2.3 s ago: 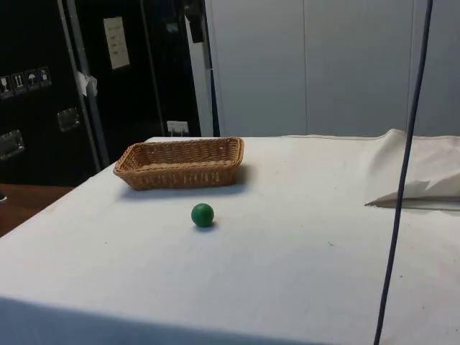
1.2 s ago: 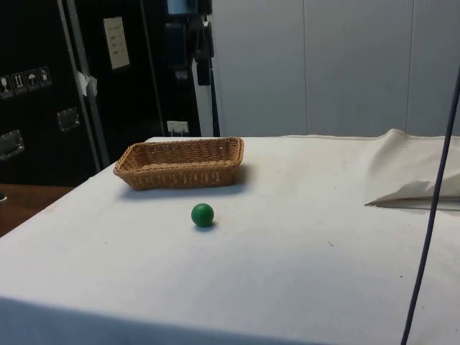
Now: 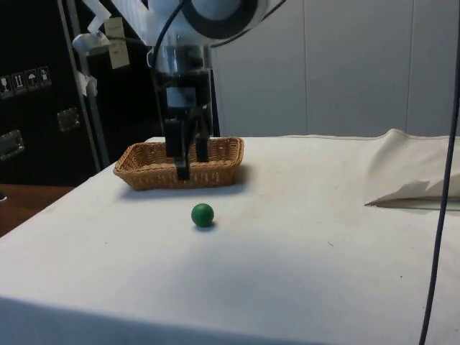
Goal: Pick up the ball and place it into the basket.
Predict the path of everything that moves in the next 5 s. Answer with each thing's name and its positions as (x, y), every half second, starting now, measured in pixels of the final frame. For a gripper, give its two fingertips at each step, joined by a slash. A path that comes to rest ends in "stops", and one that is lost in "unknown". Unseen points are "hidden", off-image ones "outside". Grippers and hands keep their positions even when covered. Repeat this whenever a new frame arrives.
green ball: (203, 215) (203, 215) (203, 215) (203, 215) (203, 215) (203, 215) (203, 216) (197, 200) (190, 177) (181, 151) (176, 131)
black robot gripper: (183, 178)/(203, 160) (186, 200)/(204, 180) (189, 215)/(206, 194) (192, 222)/(208, 200) (193, 223)/(208, 201) (193, 223)/(208, 201) (196, 223)/(206, 208) (191, 207)/(201, 196) (184, 183)/(194, 174) (175, 156)/(186, 148) (171, 135)/(182, 129)

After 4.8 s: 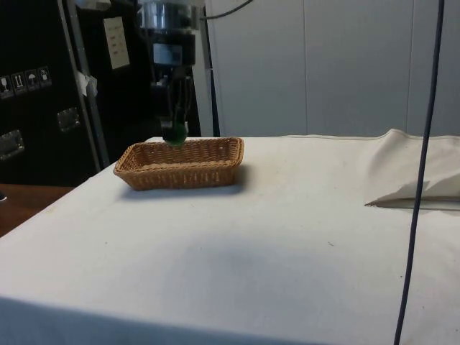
green ball: (175, 134) (178, 125) (183, 120) (190, 132) (198, 142) (202, 153) (203, 159) stops
black robot gripper: (169, 139)/(180, 132) (173, 128)/(184, 123) (178, 123)/(188, 119) (186, 136)/(194, 130) (195, 146)/(201, 139) (199, 157)/(205, 149) (196, 155)/(204, 146) (191, 144)/(202, 131) (183, 128)/(194, 116) (174, 113)/(184, 103) (168, 102)/(177, 94)

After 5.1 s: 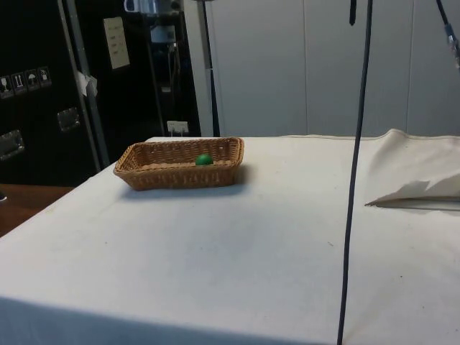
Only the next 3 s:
black robot gripper: (167, 100)/(176, 92) (171, 97)/(179, 89) (178, 101)/(185, 93) (194, 106)/(197, 98) (199, 114)/(202, 103) (194, 109)/(201, 98) (185, 101)/(198, 91)

